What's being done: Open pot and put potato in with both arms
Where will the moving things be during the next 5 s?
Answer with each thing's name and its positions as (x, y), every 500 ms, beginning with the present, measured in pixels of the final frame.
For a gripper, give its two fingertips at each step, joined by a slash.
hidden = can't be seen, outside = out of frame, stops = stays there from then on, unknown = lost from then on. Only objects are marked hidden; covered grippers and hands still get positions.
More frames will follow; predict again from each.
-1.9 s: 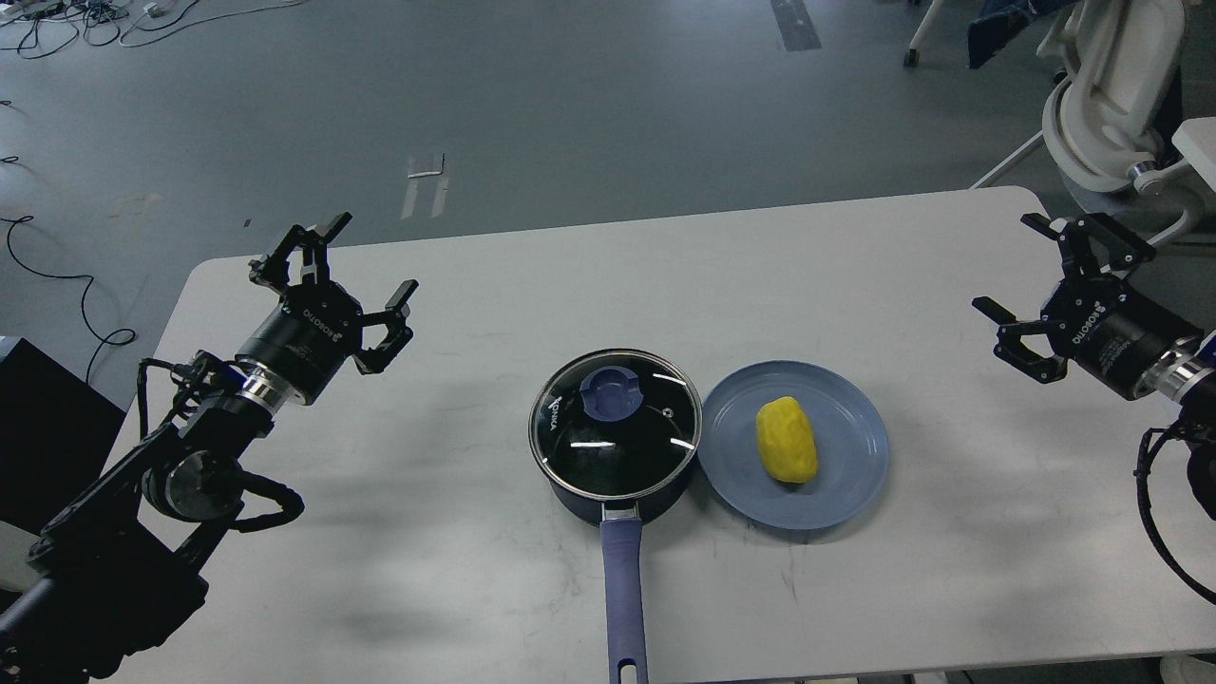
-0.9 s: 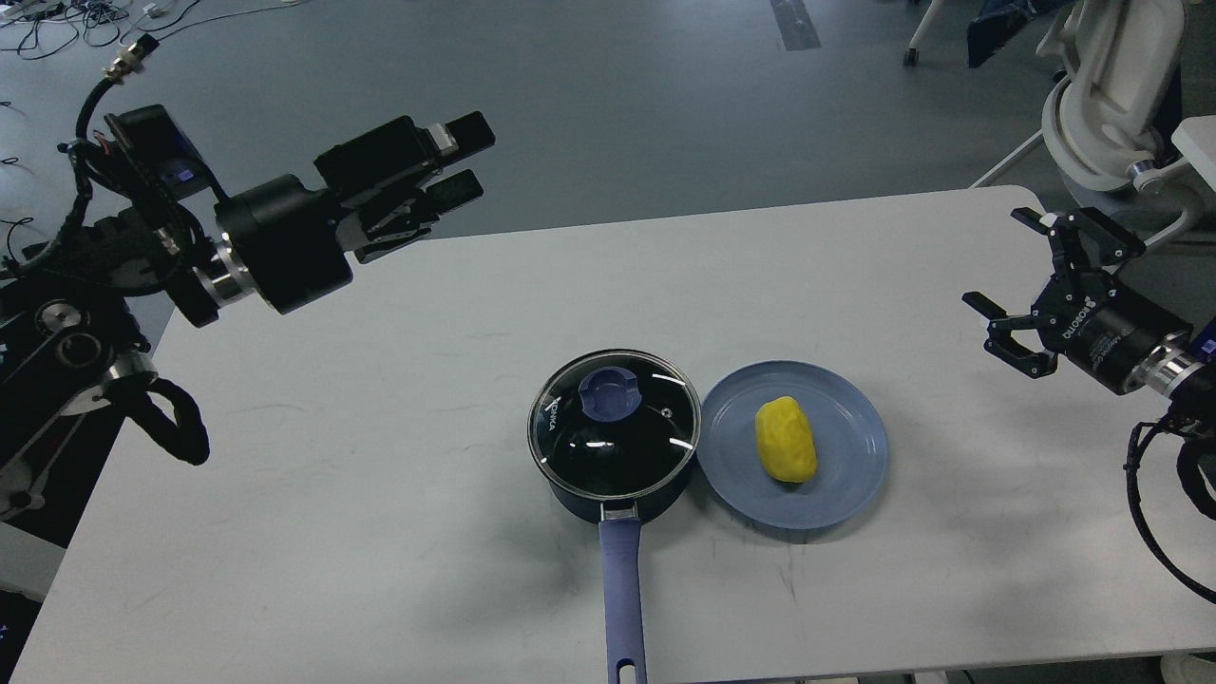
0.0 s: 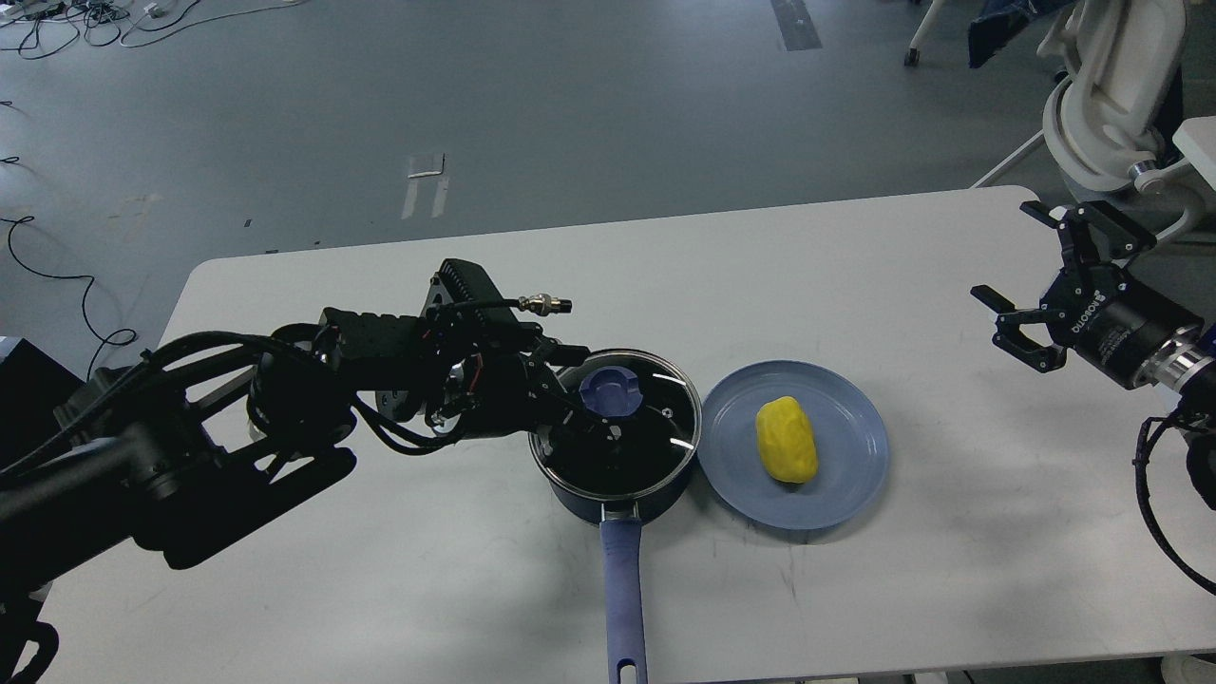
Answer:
glass lid with blue knob: (614, 422) (614, 422) (614, 422) (615, 416) (565, 368) (421, 423) (354, 460) (349, 469) (357, 473) (364, 478) (365, 483)
robot's left gripper: (636, 433)/(593, 368) (641, 430)/(597, 367) (642, 431)/(602, 374) (635, 423)/(612, 390) (616, 368)/(594, 336) (409, 432)/(386, 405) (363, 466)/(339, 443) (364, 472)/(338, 450) (371, 479)/(341, 456) (380, 486)/(336, 452) (397, 426)/(347, 401)
robot's right gripper: (1022, 206)/(973, 284) (1024, 206)/(975, 284) (1026, 205)/(976, 284) (1026, 205)/(977, 283) (1026, 204)/(977, 283) (1028, 203)/(979, 282) (1029, 204)/(979, 283) (1029, 203)/(979, 282) (1029, 205)/(979, 283) (1030, 205)/(980, 284) (1045, 196)/(997, 276)

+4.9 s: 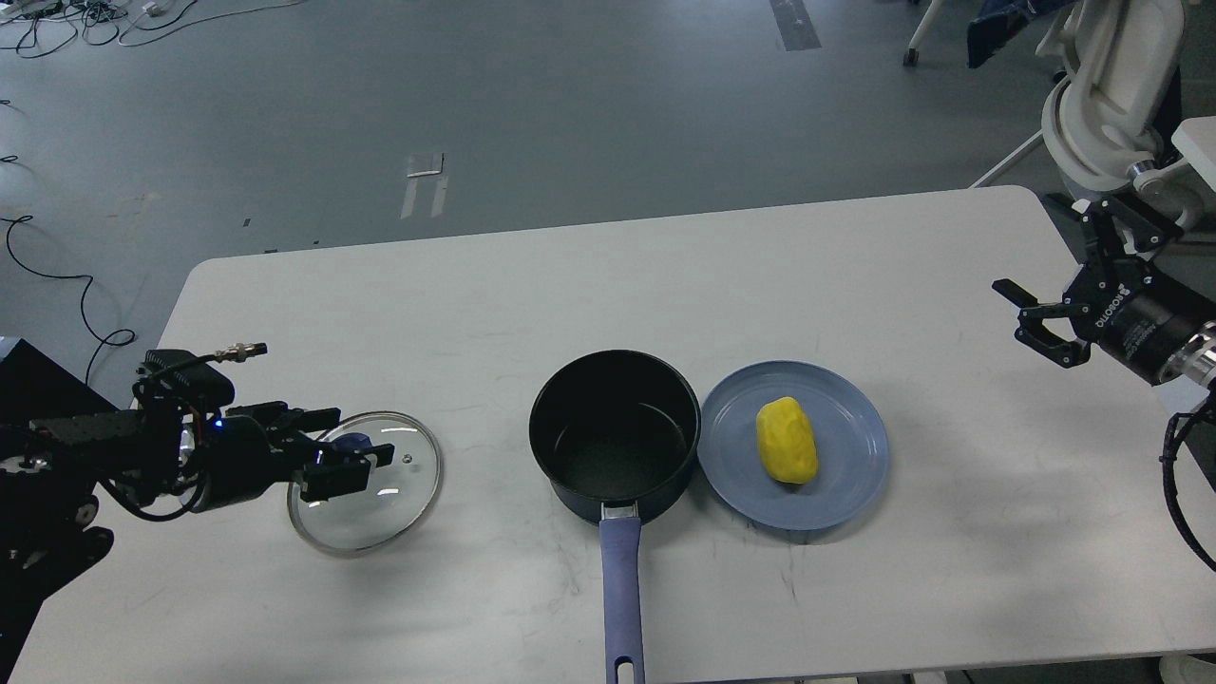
yellow potato: (787, 439) (787, 439) (787, 439) (787, 439) (787, 439) (784, 442) (782, 448) (786, 433) (717, 381) (613, 373) (632, 386)
robot's left gripper: (393, 462)/(344, 428) (400, 215)/(382, 258) (390, 143)/(390, 204) (398, 136)/(398, 198) (390, 132)/(391, 194) (385, 126)/(387, 190) stops
robot's right gripper: (1044, 199)/(994, 278) (967, 180)/(977, 243) (830, 340)/(880, 320) (809, 431)/(853, 387) (794, 448)/(837, 402) (769, 466)/(813, 423) (749, 473)/(790, 431) (765, 469)/(775, 459) (712, 334)/(725, 326) (581, 398)/(596, 388) (608, 408)/(637, 389)

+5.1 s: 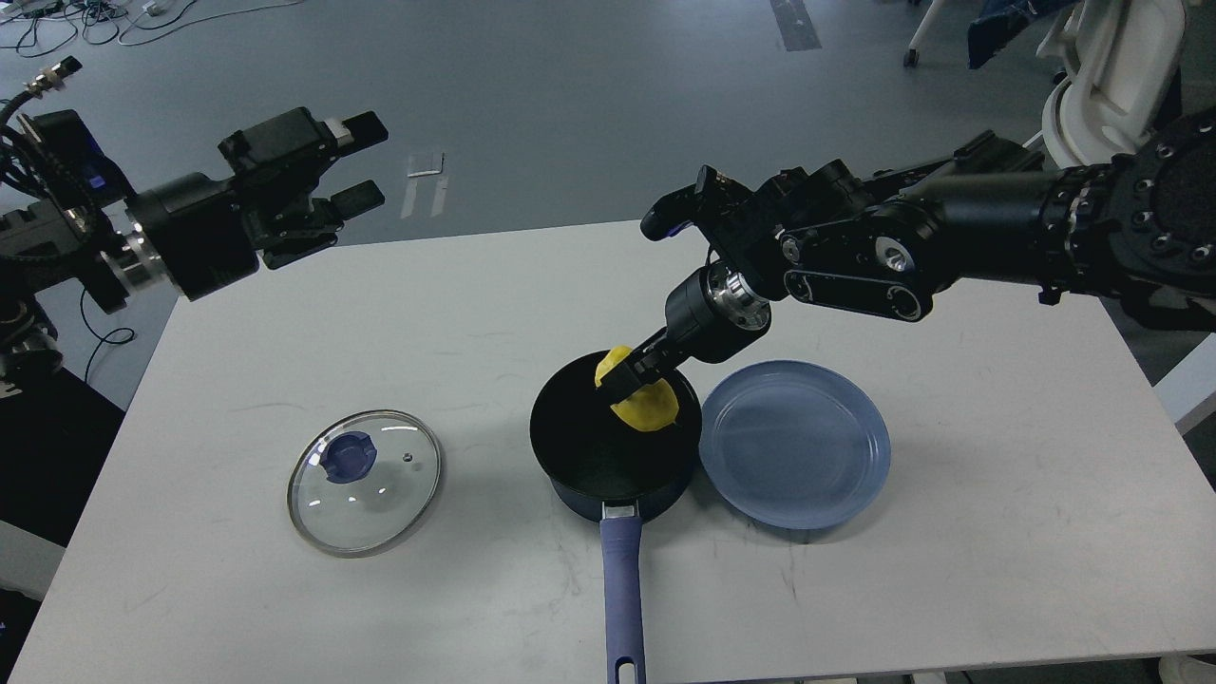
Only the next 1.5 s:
yellow potato: (636, 389) (636, 408) (634, 420) (633, 424)
robot's right gripper: (606, 405)/(642, 382) (587, 397)/(645, 367) (635, 172)/(696, 179) unknown

